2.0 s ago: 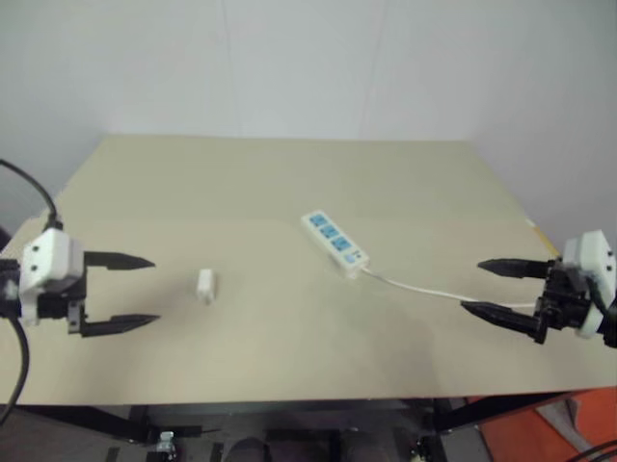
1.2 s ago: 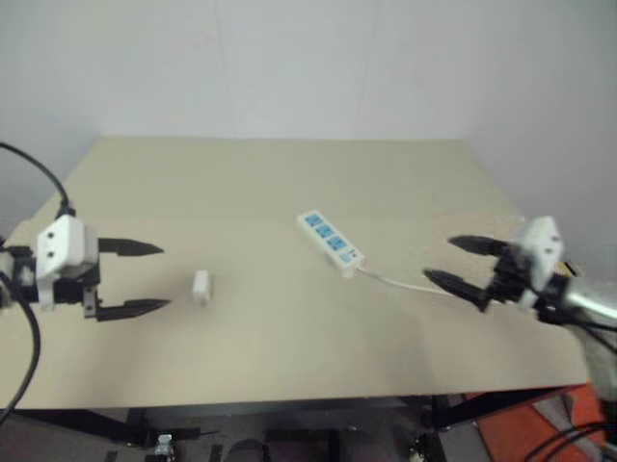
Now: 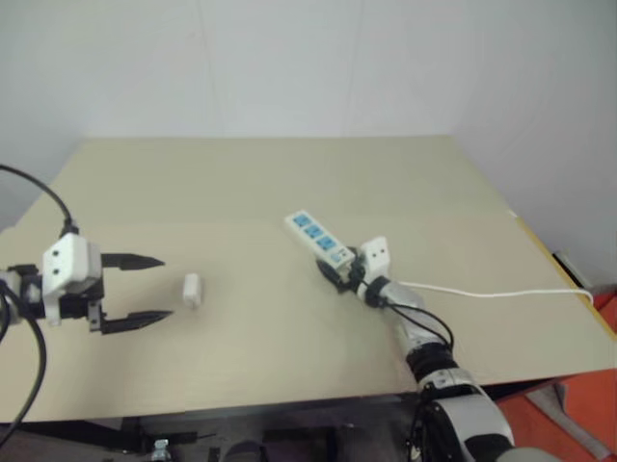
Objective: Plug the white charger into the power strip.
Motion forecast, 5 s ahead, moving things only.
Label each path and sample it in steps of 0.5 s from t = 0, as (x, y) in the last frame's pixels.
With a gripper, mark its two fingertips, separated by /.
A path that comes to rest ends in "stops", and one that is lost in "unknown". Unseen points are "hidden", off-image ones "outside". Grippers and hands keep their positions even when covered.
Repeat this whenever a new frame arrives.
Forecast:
white power strip with blue sockets: (319, 242) (312, 244) (313, 261) (296, 307) (294, 315) (292, 320) (289, 324) stops
white charger: (192, 290) (188, 292) (193, 290) (198, 288) (201, 287) (196, 289) (196, 290) (196, 290) (196, 289) (197, 288) (203, 246)
left gripper: (166, 263)/(174, 312) (169, 243)/(180, 292) (179, 218)/(194, 260) (194, 215)/(196, 264) (218, 175)/(220, 219) (173, 186)/(210, 199) (160, 232)/(205, 235) (166, 260)/(205, 261) (175, 276)/(205, 276) (184, 292)/(204, 292) (194, 242)/(216, 244)
right gripper: (343, 247)/(315, 259) (335, 246)/(310, 259) (341, 257)/(321, 282) (325, 291)/(316, 327) (320, 296)/(313, 334) (319, 301)/(312, 338) (316, 305)/(310, 342) (316, 306)/(308, 344) stops

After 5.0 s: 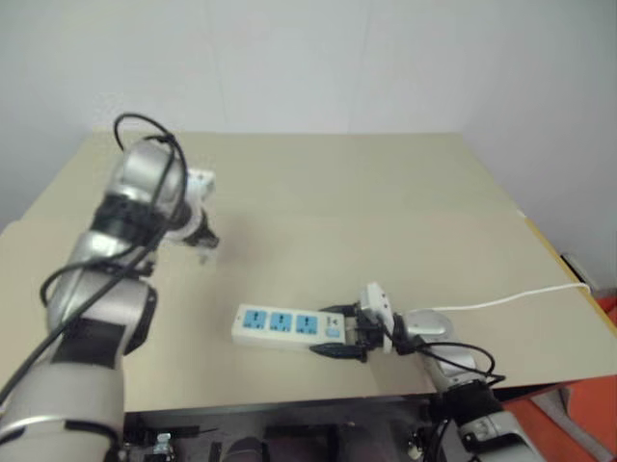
white power strip with blue sockets: (288, 327) (287, 324) (285, 319) (285, 315) stops
white charger: (203, 246) (251, 223) (280, 218) (290, 233) (299, 256) (308, 278) (309, 293) (307, 297) (305, 303) stops
left gripper: (194, 242)/(216, 244) (250, 213)/(260, 227) (283, 208)/(289, 229) (295, 223)/(299, 244) (304, 246)/(307, 267) (312, 269)/(314, 289) (313, 285)/(315, 304) (309, 289)/(312, 307) (308, 296)/(309, 314) stops
right gripper: (317, 310)/(308, 347) (314, 306)/(306, 344) (311, 300)/(305, 338) (311, 296)/(305, 334) stops

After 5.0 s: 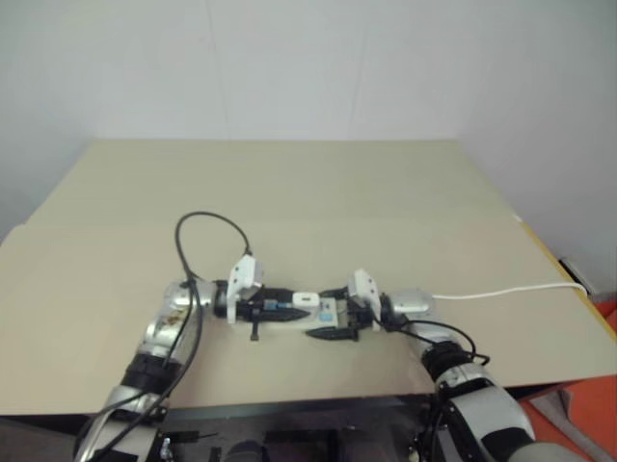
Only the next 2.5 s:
left gripper: (308, 297)/(311, 314) (305, 300)/(308, 316) (299, 300)/(303, 318) (286, 293)/(287, 318) (264, 268)/(264, 302) (242, 244)/(240, 286)
right gripper: (311, 295)/(305, 333) (310, 296)/(303, 333) (310, 296)/(302, 333) (315, 296)/(309, 333) (340, 294)/(336, 331) (364, 293)/(362, 330)

